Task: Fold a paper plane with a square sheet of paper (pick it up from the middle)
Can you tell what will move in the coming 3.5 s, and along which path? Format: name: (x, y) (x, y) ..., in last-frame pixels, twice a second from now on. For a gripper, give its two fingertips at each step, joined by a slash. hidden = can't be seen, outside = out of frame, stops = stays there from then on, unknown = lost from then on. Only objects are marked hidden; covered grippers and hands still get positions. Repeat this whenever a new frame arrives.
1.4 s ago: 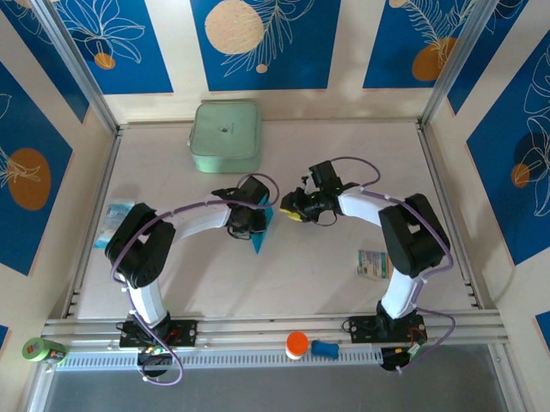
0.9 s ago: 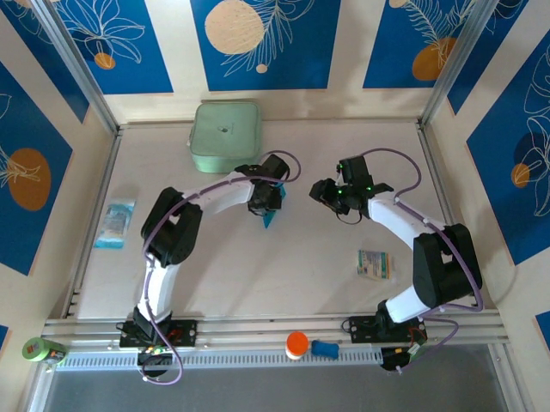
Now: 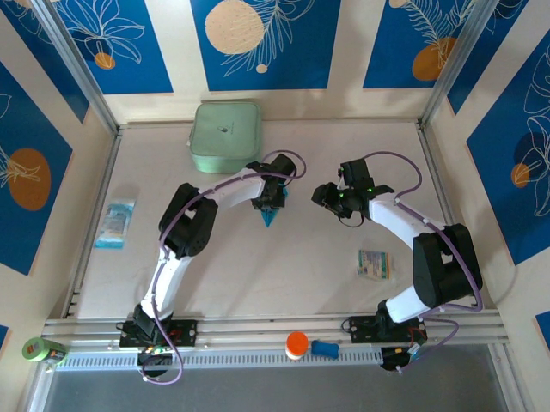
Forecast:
robot's left gripper: (266, 206)/(272, 206) (266, 204)/(274, 204) (267, 201)/(276, 201) (264, 187)/(277, 186) (181, 178)/(214, 171) (144, 199)/(175, 193) (156, 195)/(187, 196) (162, 196)/(192, 197)
robot's right gripper: (317, 199)/(328, 206) (317, 199)/(328, 206) (317, 199)/(328, 206) (317, 199)/(333, 207) (348, 166)/(378, 177) (373, 193)/(402, 204) (348, 191)/(376, 191) (347, 192)/(374, 191)

